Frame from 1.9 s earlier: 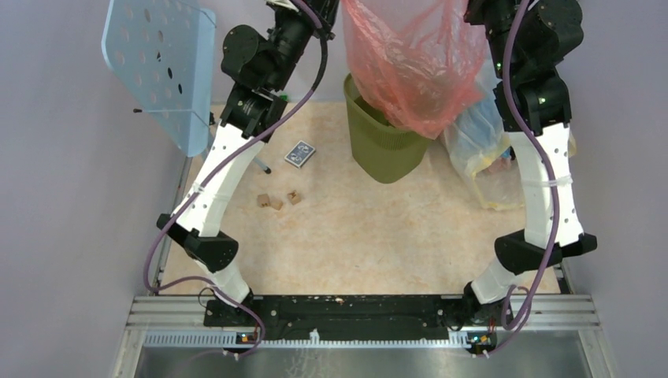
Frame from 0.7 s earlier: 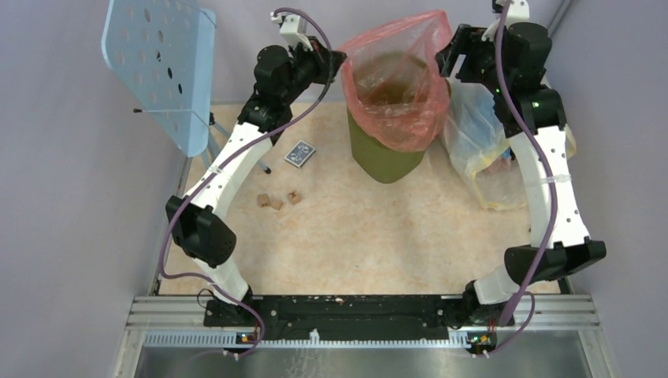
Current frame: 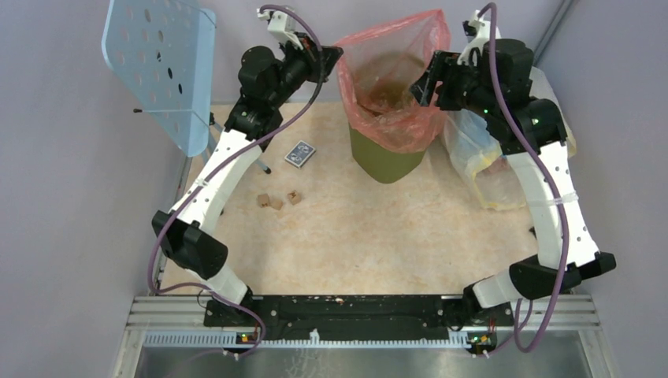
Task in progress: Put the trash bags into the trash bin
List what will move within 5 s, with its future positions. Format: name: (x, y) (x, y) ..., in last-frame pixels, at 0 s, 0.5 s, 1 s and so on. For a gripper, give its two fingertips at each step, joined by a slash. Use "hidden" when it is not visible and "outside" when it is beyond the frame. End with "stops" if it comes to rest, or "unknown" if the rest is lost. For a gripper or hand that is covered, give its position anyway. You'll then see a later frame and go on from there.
red plastic trash bag: (395, 80) (396, 84) (396, 69) (392, 66) (389, 78) (390, 91) (391, 104) stops
robot's left gripper: (340, 49)/(340, 49) (338, 54)/(338, 54) (338, 43)/(338, 43) (333, 26)/(333, 26) (334, 70)/(334, 70) (326, 77)/(326, 77) (324, 101)/(324, 101) (324, 111)/(324, 111) (331, 85)/(334, 85) (339, 83)/(342, 83) (342, 83)/(344, 83)
robot's right gripper: (413, 87)/(437, 88) (442, 100)/(449, 101) (447, 83)/(447, 83) (440, 55)/(440, 55) (440, 80)/(440, 80) (448, 111)/(448, 111) (446, 128)/(446, 128) (464, 122)/(464, 122) (458, 102)/(462, 103) (453, 91)/(464, 94) (443, 92)/(450, 95)

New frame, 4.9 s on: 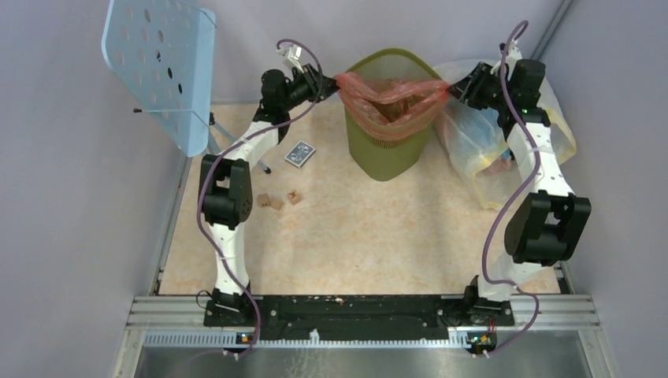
red plastic trash bag: (391, 105) (387, 113) (374, 139) (374, 149) (378, 154) (379, 156) (380, 158) (380, 159) (380, 159) (380, 158) (381, 153)
green trash bin: (391, 114) (389, 124) (381, 147) (380, 157) (382, 163) stops
robot's left gripper: (342, 84)/(344, 83) (345, 91)/(346, 91) (341, 108)/(343, 108) (339, 110)/(341, 110) (339, 117)/(342, 117) (339, 119)/(342, 118) (338, 120)/(341, 119) stops
robot's right gripper: (444, 90)/(452, 93) (435, 115)/(441, 116) (417, 154)/(422, 153) (428, 174)/(441, 175) (436, 166)/(454, 163) (436, 163)/(454, 159) (436, 180)/(438, 179) (432, 185)/(448, 182) (440, 148)/(456, 140) (399, 139)/(407, 134) (409, 129)/(409, 129)

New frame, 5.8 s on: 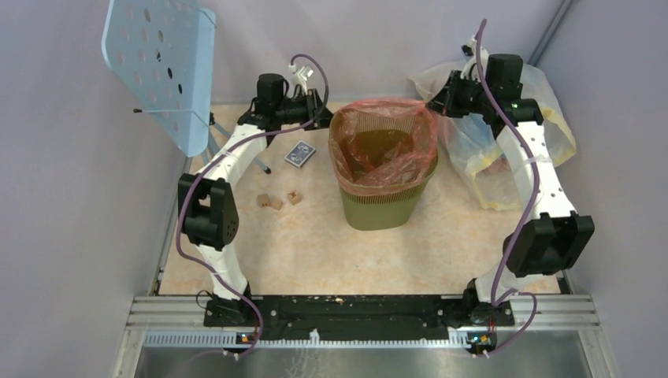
robot's left gripper: (339, 123)/(342, 123) (340, 129)/(342, 128) (340, 133)/(342, 132) (340, 132)/(342, 131) (340, 133)/(342, 132) (340, 135)/(342, 135) (345, 140)/(346, 140) (347, 146)/(349, 145) (339, 146)/(350, 144) (323, 138)/(341, 135) (324, 114)/(346, 119)
robot's right gripper: (427, 106)/(427, 106) (425, 119)/(425, 119) (436, 107)/(450, 109) (435, 114)/(448, 115) (437, 140)/(437, 140) (430, 147)/(431, 147) (432, 154)/(432, 154) (440, 159)/(442, 159) (443, 171)/(453, 172) (452, 158)/(470, 158) (444, 159)/(461, 160)

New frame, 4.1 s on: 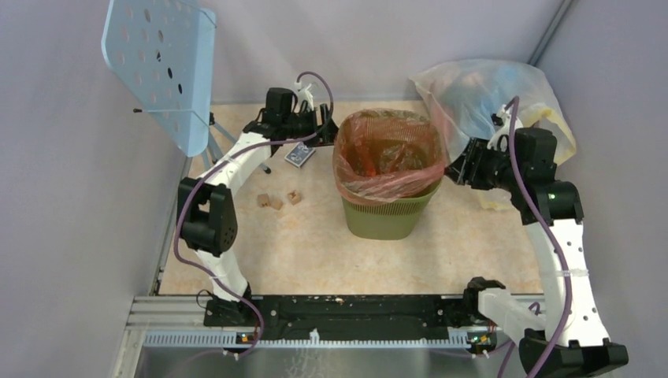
red plastic trash bag: (389, 156) (389, 156) (389, 156) (389, 156) (388, 157) (367, 156) (347, 148) stops
green trash bin: (387, 173) (387, 173) (387, 173) (387, 173) (386, 174) (369, 173) (350, 164) stops
robot's left gripper: (335, 143)/(348, 140) (320, 137)/(339, 134) (331, 107)/(352, 115) (347, 116)/(358, 122) (348, 121)/(348, 121) (314, 130)/(314, 130) (287, 144)/(287, 144) stops
robot's right gripper: (445, 169)/(459, 171) (450, 157)/(471, 157) (442, 159)/(458, 161) (443, 159)/(460, 162) (443, 157)/(458, 160) (421, 143)/(437, 145) (380, 136)/(400, 137) (389, 131)/(399, 132) (391, 137)/(391, 137) (407, 134)/(407, 134) (404, 136)/(412, 137)

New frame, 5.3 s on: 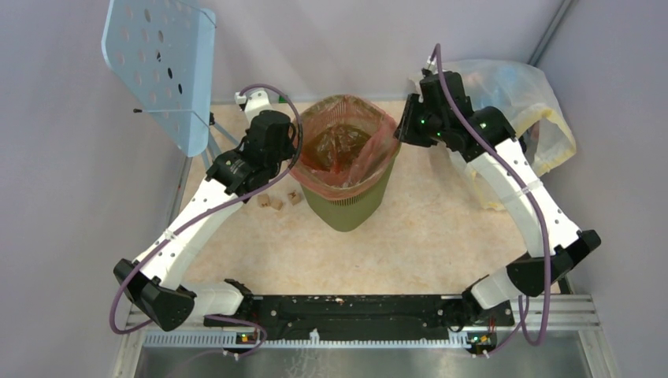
robot's right gripper: (396, 134)/(404, 135) (393, 133)/(400, 134) (394, 124)/(402, 125) (389, 135)/(398, 136) (388, 141)/(392, 141) (397, 137)/(397, 137) (412, 145)/(412, 145) (411, 152)/(422, 154) (396, 139)/(413, 147) (394, 137)/(404, 145) (400, 145)/(400, 145)

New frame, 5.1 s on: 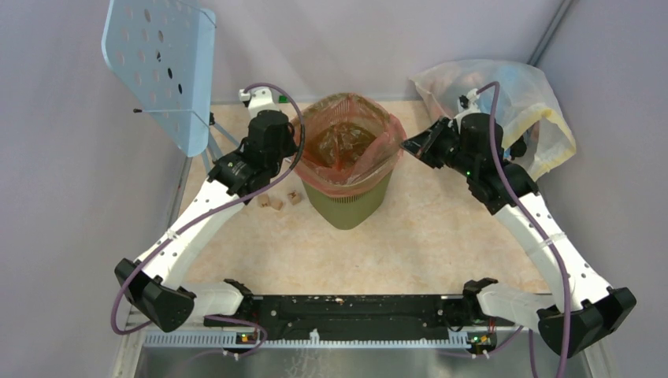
robot's left gripper: (286, 136)/(290, 135) (287, 134)/(291, 132) (290, 135)/(292, 135) (295, 134)/(297, 134) (291, 130)/(306, 127) (280, 133)/(290, 130) (283, 155)/(285, 154) (300, 162)/(300, 162) (303, 162)/(303, 162) stops
robot's right gripper: (403, 142)/(403, 142) (411, 151)/(411, 151) (407, 165)/(408, 165) (404, 174)/(404, 175) (416, 169)/(424, 171) (397, 130)/(397, 130) (353, 153)/(353, 153) (353, 187)/(353, 187) (355, 198)/(355, 198) (358, 207)/(358, 207) (356, 197)/(356, 197)

